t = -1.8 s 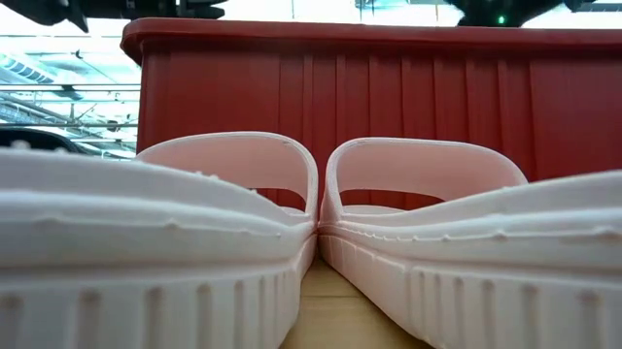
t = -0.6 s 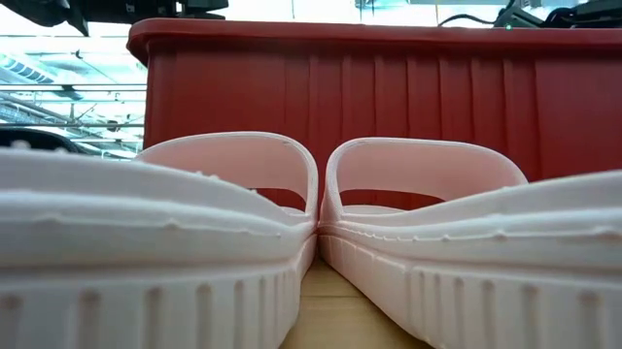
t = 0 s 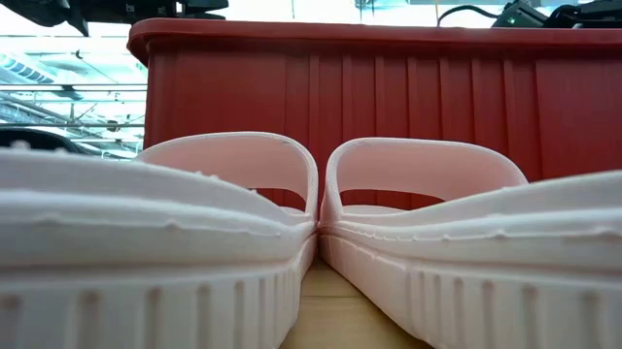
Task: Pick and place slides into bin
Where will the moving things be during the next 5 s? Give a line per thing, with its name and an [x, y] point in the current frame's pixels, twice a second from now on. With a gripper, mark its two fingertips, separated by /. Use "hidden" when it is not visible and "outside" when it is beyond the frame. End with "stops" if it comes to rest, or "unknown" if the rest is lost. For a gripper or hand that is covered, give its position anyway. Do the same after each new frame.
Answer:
red plastic bin: [387, 134] [391, 133] [395, 133] [395, 133] [395, 133] [395, 133] [395, 133] [395, 133] [395, 133] [410, 134] [413, 135]
right gripper: [476, 107]/[505, 112] [475, 103]/[505, 109] [471, 97]/[501, 103] [462, 107]/[491, 112] [457, 114]/[486, 120] [456, 111]/[485, 117] [455, 109]/[484, 114] [446, 109]/[474, 115] [438, 114]/[465, 120] [445, 100]/[473, 106] [444, 85]/[470, 90]

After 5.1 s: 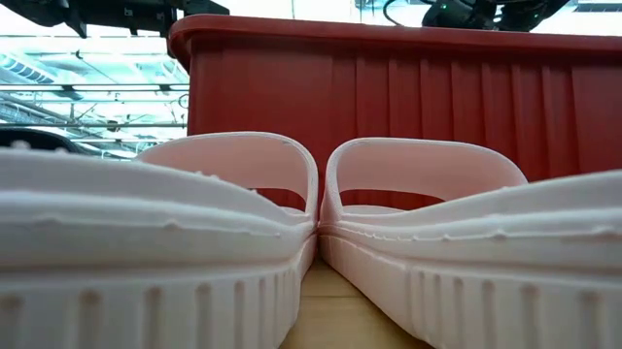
red plastic bin: [413, 135] [413, 135] [413, 135] [413, 135] [398, 137] [381, 137] [365, 137] [355, 137] stops
left gripper: [225, 25]/[229, 11] [220, 38]/[225, 23] [222, 71]/[235, 60] [218, 74]/[235, 68] [214, 74]/[232, 70] [212, 63]/[230, 59] [210, 52]/[229, 49] [209, 45]/[227, 42] outside outside outside
right gripper: [443, 82]/[468, 87] [441, 78]/[466, 82] [439, 76]/[465, 80] [423, 55]/[443, 62] [420, 57]/[440, 64] [413, 52]/[434, 58] [406, 47]/[428, 52] [401, 44]/[424, 48] outside outside outside

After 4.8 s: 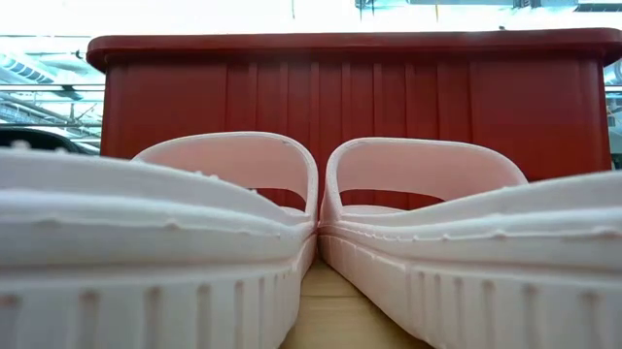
pale pink slide sandal: [468, 242] [468, 242] [468, 242] [468, 242] [468, 242] [468, 242] [473, 211] [477, 180] [465, 135] [387, 35] hidden
pale pink slide sandal: [159, 242] [159, 242] [159, 242] [159, 242] [159, 242] [159, 242] [155, 242] [150, 241] [143, 237] [127, 222] [124, 219]
right gripper: outside outside [399, 70]/[441, 81] [427, 103]/[467, 120] [440, 125]/[481, 144] [431, 143]/[467, 168] [428, 139]/[458, 158] [426, 134]/[449, 149] [424, 131]/[441, 142] outside outside

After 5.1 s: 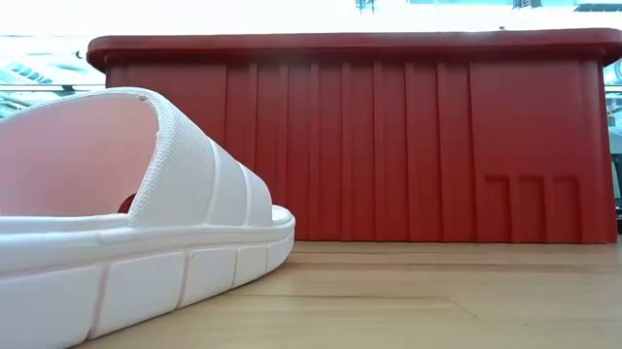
left gripper: outside outside outside [257, 39]/[266, 26] [260, 37]/[268, 24] [262, 32]/[269, 20] [263, 32]/[269, 20] [263, 30]/[270, 17] [264, 28]/[271, 14] stops
right gripper: outside outside outside [419, 92]/[433, 97] [423, 121]/[437, 126] [423, 134]/[437, 139] [422, 134]/[438, 139] [420, 133]/[442, 139] [419, 133]/[446, 139] [415, 130]/[448, 138] [413, 120]/[446, 128]

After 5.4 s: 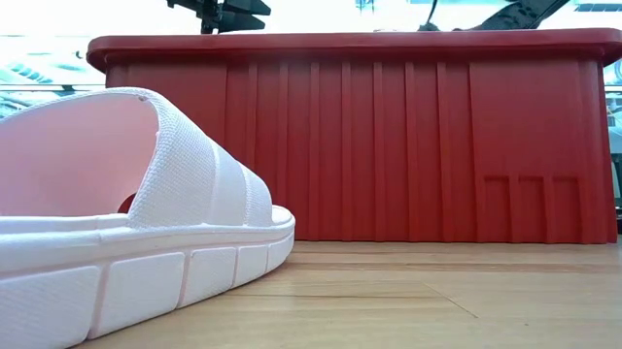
left gripper: [265, 25]/[271, 12] [258, 16]/[262, 1] outside outside outside outside outside outside outside outside [115, 43]/[145, 28]
right gripper: [410, 111]/[443, 119] [404, 72]/[435, 79] [346, 43]/[373, 49] outside outside outside outside outside outside outside outside

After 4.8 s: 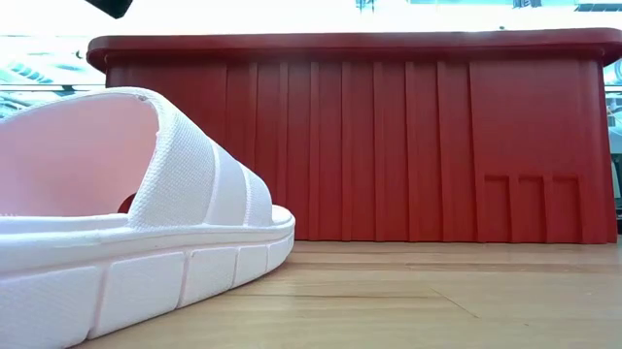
pale pink slide sandal: [124, 219] [124, 219] [124, 219] [124, 219] [125, 220] [126, 221] [128, 223] [127, 221] [118, 214] [113, 204] [110, 197]
left gripper: [118, 17]/[141, 0] [111, 72]/[150, 61] [105, 126]/[160, 121] [113, 159]/[165, 154] [115, 173]/[163, 166] [113, 183]/[162, 177] [115, 188]/[167, 187] [108, 191]/[152, 199] [82, 189]/[107, 205] [71, 181]/[93, 193] [54, 164]/[76, 178]

